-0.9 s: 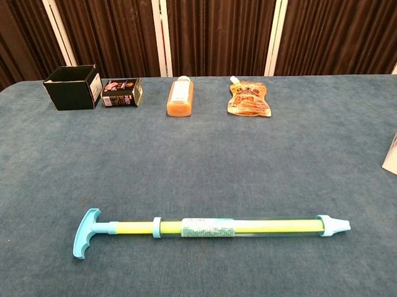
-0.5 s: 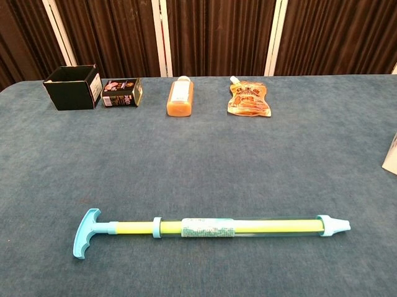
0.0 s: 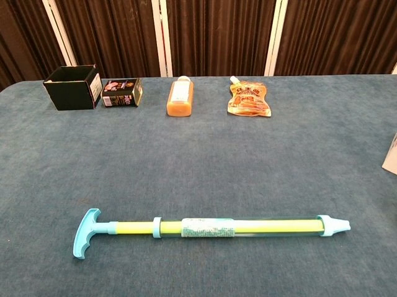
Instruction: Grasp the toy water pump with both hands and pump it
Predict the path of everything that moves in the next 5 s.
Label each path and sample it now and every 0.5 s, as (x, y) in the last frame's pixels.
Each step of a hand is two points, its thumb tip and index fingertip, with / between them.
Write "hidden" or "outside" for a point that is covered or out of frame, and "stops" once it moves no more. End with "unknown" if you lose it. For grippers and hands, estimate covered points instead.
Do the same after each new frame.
blue and yellow toy water pump: (210, 228) (210, 228) (210, 228) (210, 228) (203, 228) (206, 219) (198, 216) (193, 215) (203, 207) (216, 195) (227, 174)
left robot hand: outside outside outside outside outside outside (60, 183)/(65, 153) (87, 198)/(88, 171) (99, 214)/(97, 193) (107, 210)/(103, 194) (103, 191)/(96, 178)
right robot hand: outside (385, 236)/(381, 204) (331, 249)/(326, 217) (303, 246)/(298, 216) (290, 245)/(290, 222) (287, 236)/(288, 213) (278, 232)/(280, 208) (272, 229)/(274, 204) (277, 220)/(279, 196) (282, 206)/(284, 180) (309, 182)/(312, 158)

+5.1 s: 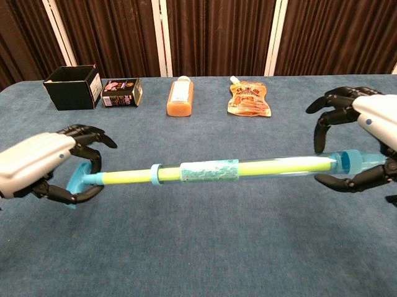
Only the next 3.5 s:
blue and yellow toy water pump: (230, 169) (228, 153) (240, 126) (251, 111) (245, 129) (222, 171) (218, 197) (222, 202)
left robot hand: (102, 186)/(94, 174) (71, 163)/(60, 152) (42, 148)/(30, 136) (22, 138)/(9, 127) (20, 145)/(7, 134) (24, 175)/(20, 166) (47, 186)/(63, 136) (30, 196)/(57, 121)
right robot hand: (315, 177)/(318, 153) (339, 168)/(342, 146) outside outside (396, 163)/(396, 137) (381, 187)/(383, 168) (380, 222)/(351, 148) (396, 219)/(373, 140)

